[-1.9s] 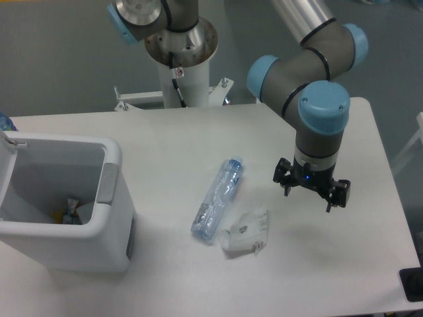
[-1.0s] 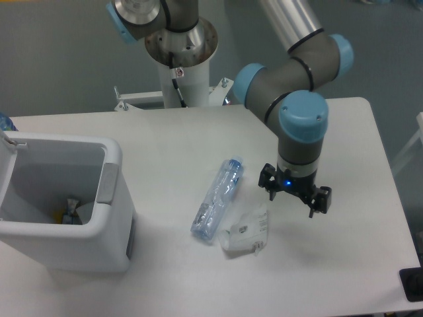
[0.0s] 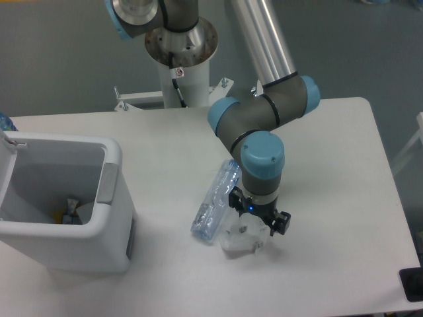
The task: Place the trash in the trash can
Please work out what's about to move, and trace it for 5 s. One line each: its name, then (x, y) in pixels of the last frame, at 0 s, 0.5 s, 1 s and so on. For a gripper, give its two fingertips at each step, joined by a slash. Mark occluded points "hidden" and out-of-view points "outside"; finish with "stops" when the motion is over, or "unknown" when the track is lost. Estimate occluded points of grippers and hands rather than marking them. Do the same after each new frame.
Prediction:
white plastic wrapper: (247, 232) (250, 243) (248, 257) (218, 264) (162, 248) (69, 186) (70, 203) (70, 216) stops
black two-finger gripper: (241, 223)/(271, 236) (252, 234)/(267, 241) (256, 247)/(260, 248) (229, 250)/(234, 251) (176, 229)/(181, 231) (80, 172)/(86, 174) (36, 150)/(64, 168) (103, 168)/(158, 192) (182, 242)/(234, 259) (210, 236)/(252, 250) (194, 226)/(231, 240)

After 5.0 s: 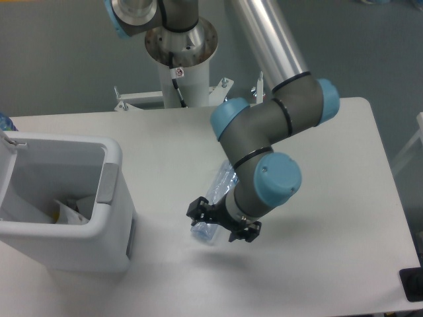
clear plastic bottle: (217, 199) (217, 199) (217, 199) (217, 199) (214, 199) (219, 207) (230, 232) (198, 206) (116, 180) (38, 172) (46, 198)
black two-finger gripper: (194, 226)/(231, 240) (191, 221)/(221, 235) (193, 219)/(219, 231) (194, 216)/(219, 228) (194, 217)/(213, 227) (202, 227)/(223, 233) (217, 246)/(243, 252) (181, 205)/(211, 223) (96, 163)/(123, 194) (18, 139)/(46, 178) (32, 149)/(79, 192)

